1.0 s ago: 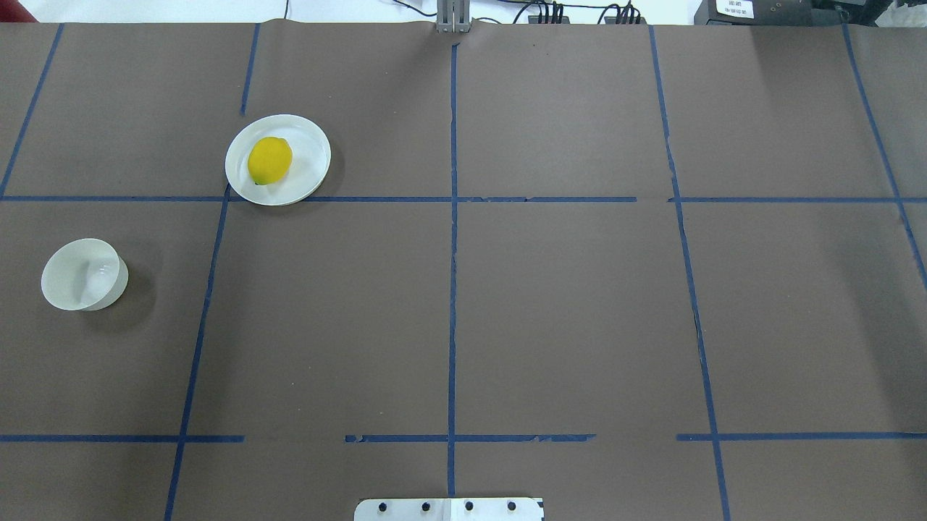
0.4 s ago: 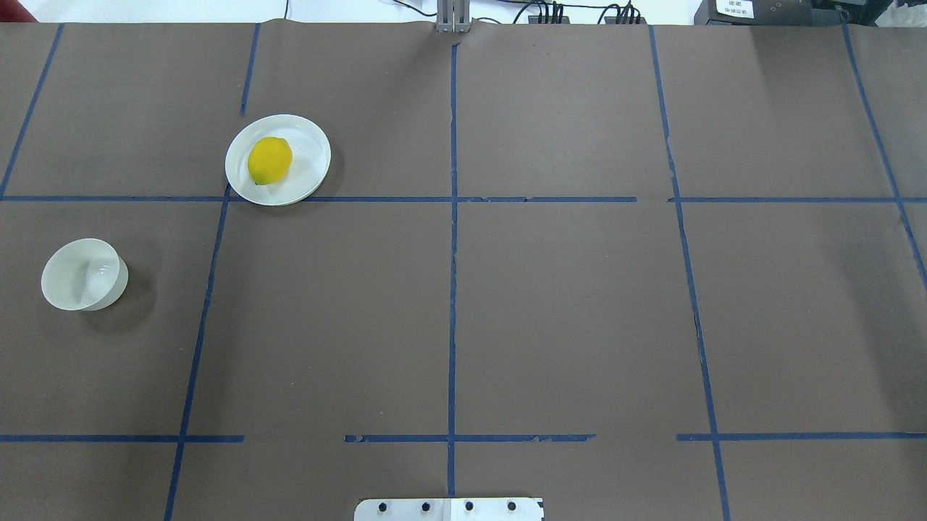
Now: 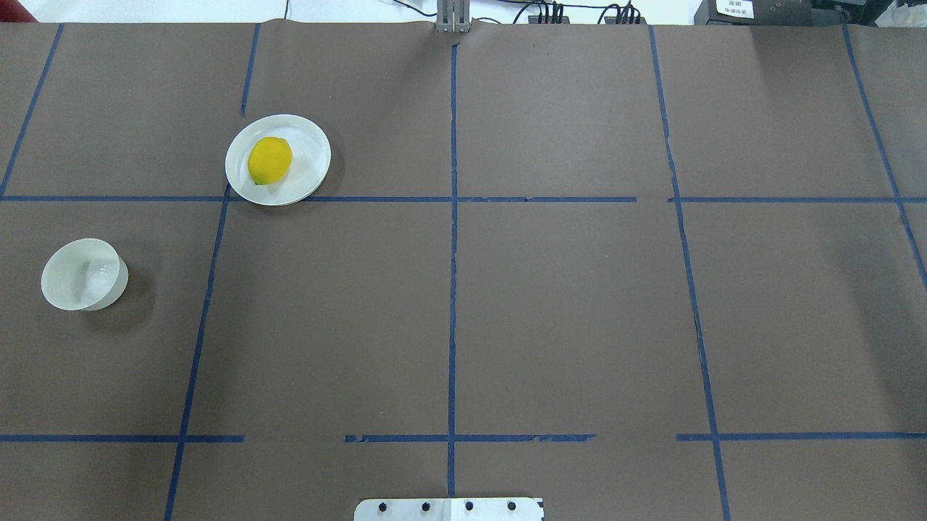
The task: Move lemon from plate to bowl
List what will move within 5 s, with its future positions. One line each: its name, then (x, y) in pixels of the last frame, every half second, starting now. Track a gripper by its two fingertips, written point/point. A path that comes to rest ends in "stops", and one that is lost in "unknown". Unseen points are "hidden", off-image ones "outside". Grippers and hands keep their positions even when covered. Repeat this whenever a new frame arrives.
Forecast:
yellow lemon: (269, 161) (269, 161) (269, 161) (269, 161) (269, 161) (270, 161) (271, 164) (246, 142) (183, 126) (77, 204) (45, 244)
robot's left gripper: outside outside (95, 108)/(145, 124) (202, 113)/(250, 123) (243, 138)/(290, 144) (254, 157)/(300, 164) (263, 162)/(295, 166) (243, 140)/(277, 142) (175, 127)/(215, 127) (73, 193)/(116, 196) (34, 241)/(75, 241)

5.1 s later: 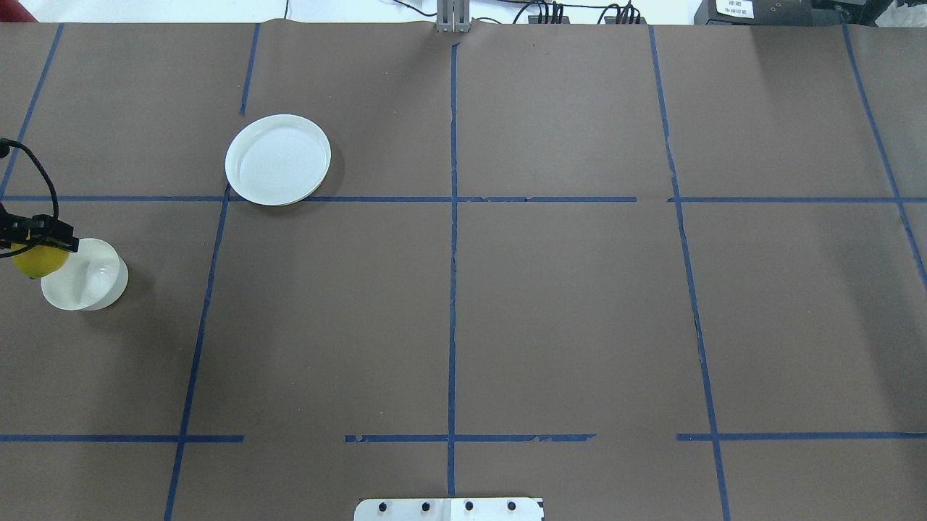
yellow lemon: (39, 253) (54, 270) (69, 276) (81, 280) stops
robot's left gripper: (38, 247)/(78, 247) (50, 263)/(89, 262) (60, 269)/(98, 268) (51, 268)/(103, 268) (49, 269)/(102, 268) outside/(34, 252) outside outside stops

